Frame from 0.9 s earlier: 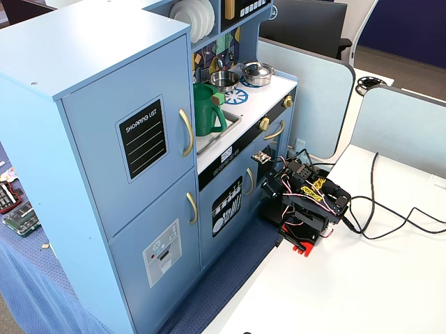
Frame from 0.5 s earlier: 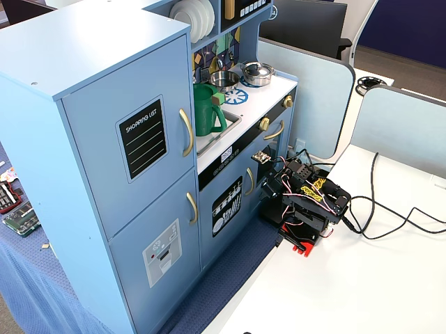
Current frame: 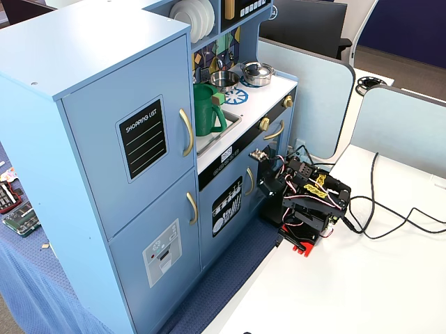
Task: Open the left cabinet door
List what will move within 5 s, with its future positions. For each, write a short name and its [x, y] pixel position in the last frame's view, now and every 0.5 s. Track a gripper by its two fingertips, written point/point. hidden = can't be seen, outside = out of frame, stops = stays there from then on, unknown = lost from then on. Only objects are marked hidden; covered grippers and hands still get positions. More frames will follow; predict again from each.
blue cabinet door with shopping list: [139, 135] [139, 135] [139, 135] [139, 135] [143, 137] [152, 142] [154, 145] [154, 145] [158, 150] [162, 155] [163, 157]
black robot gripper: [256, 198]/[256, 194] [230, 167]/[231, 163] [207, 145]/[209, 139] [194, 144]/[197, 135] [190, 152]/[191, 141] [200, 174]/[196, 161] [223, 173]/[219, 161] [224, 145]/[222, 136] [225, 167]/[222, 155] [230, 183]/[226, 169] [246, 191]/[245, 183]

